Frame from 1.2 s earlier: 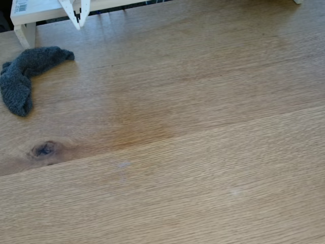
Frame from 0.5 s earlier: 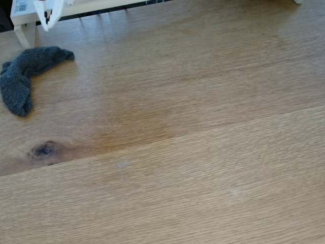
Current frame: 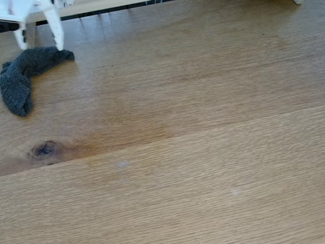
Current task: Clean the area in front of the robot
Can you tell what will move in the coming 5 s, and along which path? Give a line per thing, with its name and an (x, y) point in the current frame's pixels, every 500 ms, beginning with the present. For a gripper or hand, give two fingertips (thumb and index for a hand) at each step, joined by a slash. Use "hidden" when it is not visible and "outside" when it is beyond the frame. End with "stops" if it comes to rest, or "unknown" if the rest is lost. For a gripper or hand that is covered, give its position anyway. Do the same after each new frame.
dark gray sock: (27, 75) (27, 75) (27, 75) (70, 85) (116, 96) (163, 107) (140, 124) (112, 141) (105, 154) (139, 160) (160, 161)
white robot gripper: (24, 49)/(60, 50) (1, 74)/(39, 73) (11, 81)/(28, 79) (54, 91)/(68, 87) (98, 101)/(111, 94) (142, 111)/(155, 101) (120, 128)/(133, 121) (94, 146)/(107, 142) (87, 160)/(101, 156) (120, 165)/(135, 156) (140, 166)/(157, 153)
human hand: outside (203, 7)/(198, 13) (205, 16)/(196, 25) outside outside outside outside outside (322, 25)/(323, 34) (313, 55)/(319, 74) (306, 81)/(316, 108)

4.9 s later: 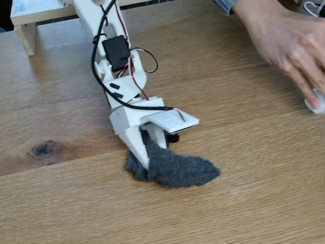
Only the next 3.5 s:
dark gray sock: (168, 165) (112, 139) (55, 114) (26, 91) (15, 70) (15, 71) (18, 78) (20, 83)
white robot gripper: (148, 170)/(165, 156) (93, 144)/(108, 135) (37, 117)/(51, 114) (10, 95)/(20, 93) (2, 75)/(7, 74) (22, 52)/(27, 51) (51, 29)/(55, 27) (73, 10)/(77, 8)

